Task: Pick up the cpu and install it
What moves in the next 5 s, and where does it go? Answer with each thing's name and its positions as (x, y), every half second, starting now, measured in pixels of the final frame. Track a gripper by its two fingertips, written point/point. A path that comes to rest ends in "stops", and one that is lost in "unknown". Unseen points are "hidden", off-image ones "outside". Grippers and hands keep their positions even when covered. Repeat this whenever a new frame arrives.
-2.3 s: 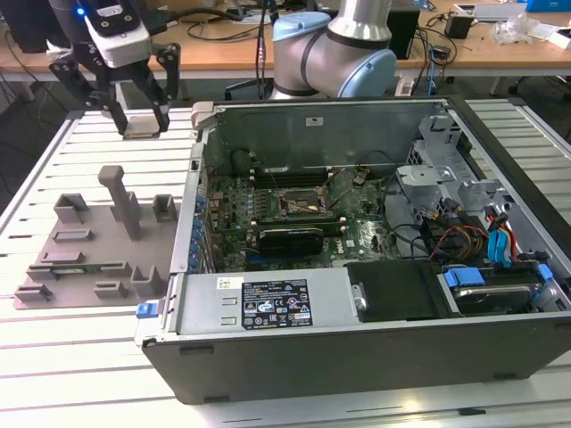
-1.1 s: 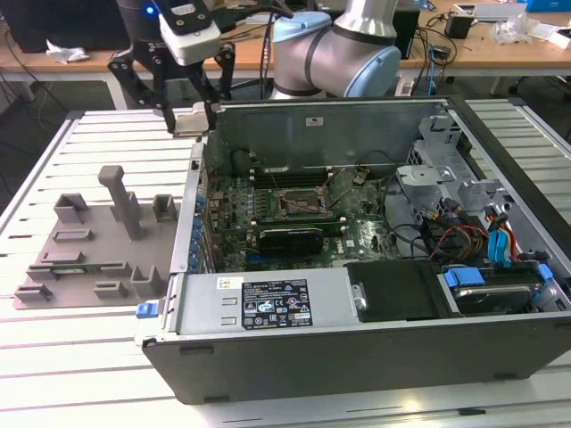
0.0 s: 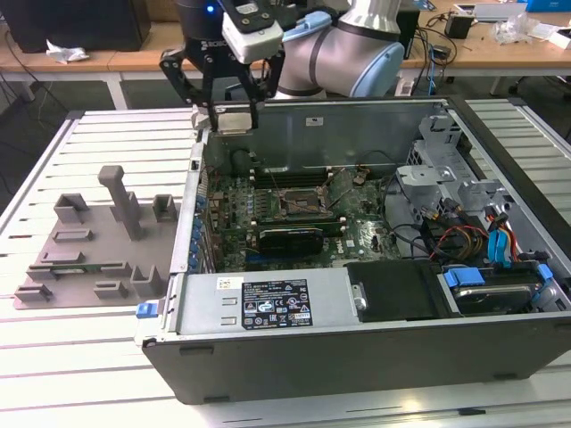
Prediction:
silver square CPU: (235, 123) (244, 123) (253, 123) (267, 126) (279, 133) (280, 140) (284, 147) (289, 154) (294, 161) (299, 166) (302, 170)
gripper: (254, 126)/(220, 129) (268, 126)/(234, 128) (272, 126)/(238, 128) (287, 129)/(253, 131) (299, 136)/(266, 138) (299, 144)/(267, 147) (302, 150)/(270, 152) (307, 156)/(276, 158) (309, 161)/(279, 163) (315, 169)/(286, 171) (319, 173)/(290, 175)

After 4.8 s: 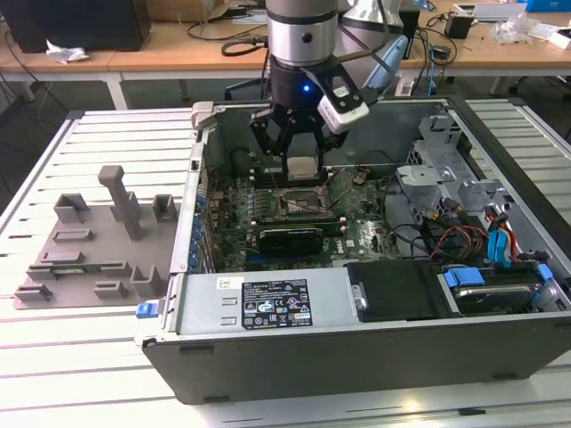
gripper: (318, 171)/(289, 173) (318, 174)/(290, 176) (317, 174)/(289, 176) (317, 176)/(289, 178) (317, 176)/(289, 178) (317, 176)/(289, 178) (317, 177)/(290, 178) (318, 179)/(290, 177) (318, 180)/(291, 177) stops

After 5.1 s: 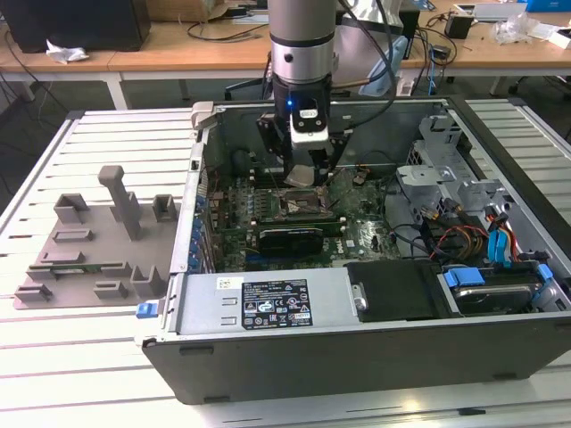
gripper: (317, 184)/(292, 176) (317, 185)/(293, 176) (316, 187)/(294, 176) (315, 188)/(294, 176) (314, 190)/(295, 176) (312, 191)/(296, 176) (311, 193)/(297, 177) (309, 194)/(298, 177) (307, 195)/(299, 178) stops

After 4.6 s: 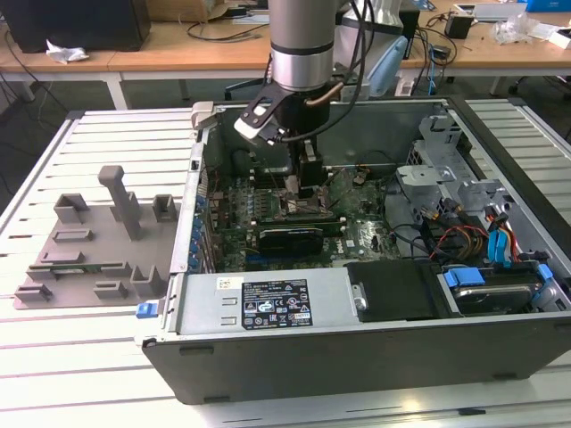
silver square CPU: (299, 185) (301, 186) (302, 188) (302, 190) (302, 191) (301, 193) (301, 195) stops
gripper: (305, 197)/(300, 180) (309, 199)/(304, 181) (309, 201)/(305, 183) (308, 201)/(304, 184) (307, 203)/(303, 185) (306, 204)/(302, 187) (305, 205)/(301, 188) (304, 209)/(300, 191) stops

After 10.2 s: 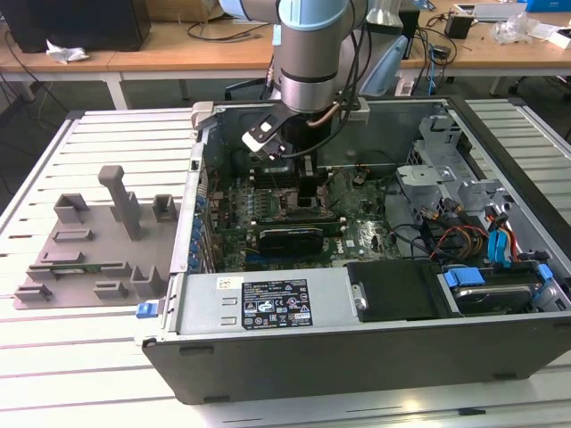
gripper: (304, 206)/(302, 187) (303, 202)/(302, 193) (303, 197)/(303, 197) (303, 197)/(303, 197) (303, 196)/(303, 196) (303, 191)/(303, 190) (304, 187)/(304, 186) (304, 183)/(304, 183) (304, 182)/(304, 181) (304, 182)/(304, 181) (305, 175)/(305, 175)

